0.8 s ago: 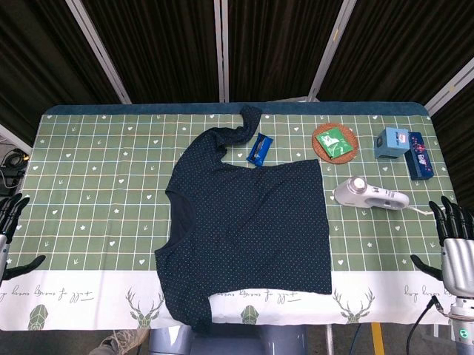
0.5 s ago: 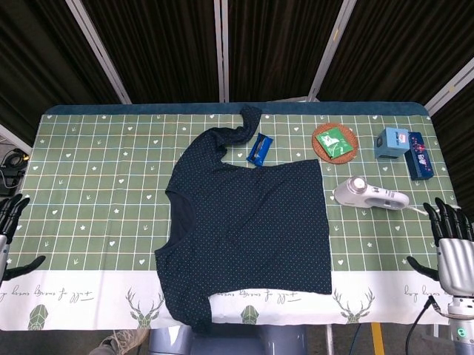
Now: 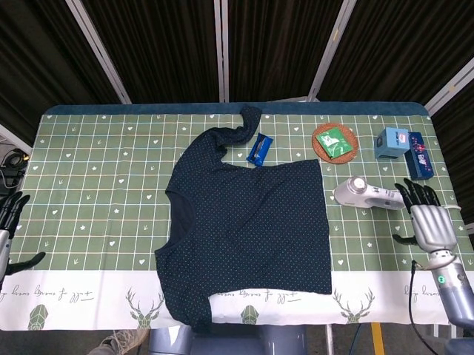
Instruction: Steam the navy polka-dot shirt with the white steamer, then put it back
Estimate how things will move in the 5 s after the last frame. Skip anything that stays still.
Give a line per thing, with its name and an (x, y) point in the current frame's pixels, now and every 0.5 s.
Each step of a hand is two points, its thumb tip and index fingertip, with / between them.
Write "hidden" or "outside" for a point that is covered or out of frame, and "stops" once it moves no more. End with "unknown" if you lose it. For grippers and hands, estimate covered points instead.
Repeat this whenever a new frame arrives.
white handheld steamer: (370, 195) (370, 195) (370, 195) (370, 194) (369, 191) (345, 182) (295, 188) (262, 206) (263, 218) (280, 218) (290, 217)
left robot hand: (44, 254)/(29, 196) (44, 250)/(30, 194) (44, 248)/(29, 193) (43, 248)/(28, 193) (43, 248)/(29, 193) (43, 248)/(28, 192) (41, 246)/(25, 191) (40, 245)/(23, 190) (41, 245)/(25, 190) (43, 247)/(29, 191) (46, 248)/(32, 192)
right robot hand: (393, 236)/(396, 184) (383, 212)/(381, 166) (378, 202)/(375, 163) (378, 200)/(375, 174) (378, 197)/(375, 177) (356, 189)/(353, 168) (307, 193)/(300, 174) (274, 209)/(263, 191) (274, 221)/(262, 204) (292, 221)/(280, 204) (303, 221)/(292, 203)

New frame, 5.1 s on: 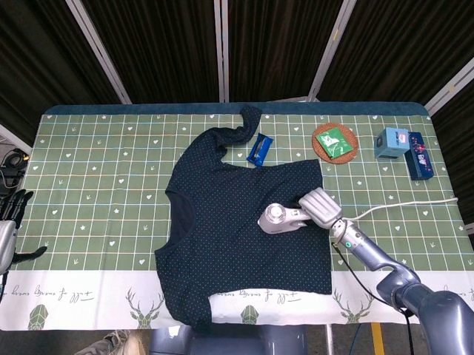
white handheld steamer: (292, 217) (272, 224) (266, 226) (296, 220) (306, 219) (279, 228) (261, 234) (291, 225) (315, 220) (336, 194) (362, 185)
right robot hand: (305, 221)/(293, 203) (285, 226)/(271, 210) (281, 229)/(266, 212) (309, 224)/(297, 206) (320, 223)/(308, 204) (293, 230)/(280, 212) (273, 237)/(258, 220) (304, 229)/(293, 209) (327, 224)/(318, 204) (349, 203)/(342, 182) (371, 195)/(367, 174)

